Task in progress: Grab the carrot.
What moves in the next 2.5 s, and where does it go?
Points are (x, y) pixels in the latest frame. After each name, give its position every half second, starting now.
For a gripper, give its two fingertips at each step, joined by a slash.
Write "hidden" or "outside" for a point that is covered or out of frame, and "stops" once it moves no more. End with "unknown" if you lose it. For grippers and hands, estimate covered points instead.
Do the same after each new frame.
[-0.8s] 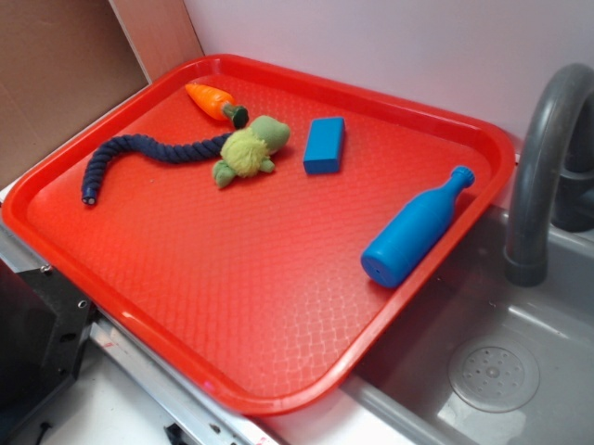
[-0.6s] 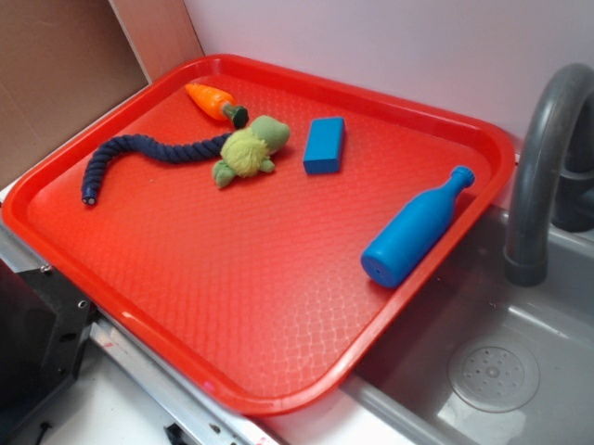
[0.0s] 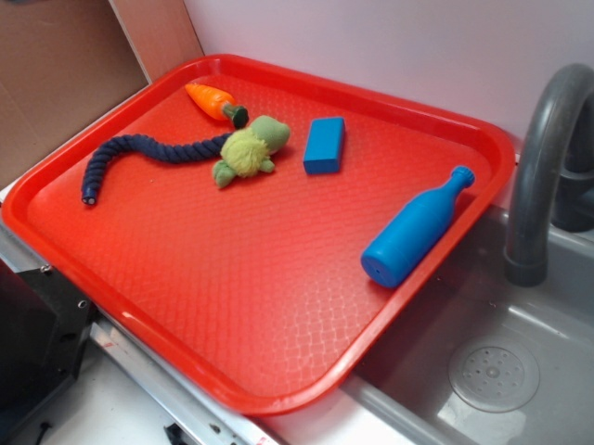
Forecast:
robot's right gripper: outside (100, 34)/outside (165, 74)/(214, 35) (197, 115)/(247, 88) (210, 113)/(246, 93) (199, 88)/(237, 72)

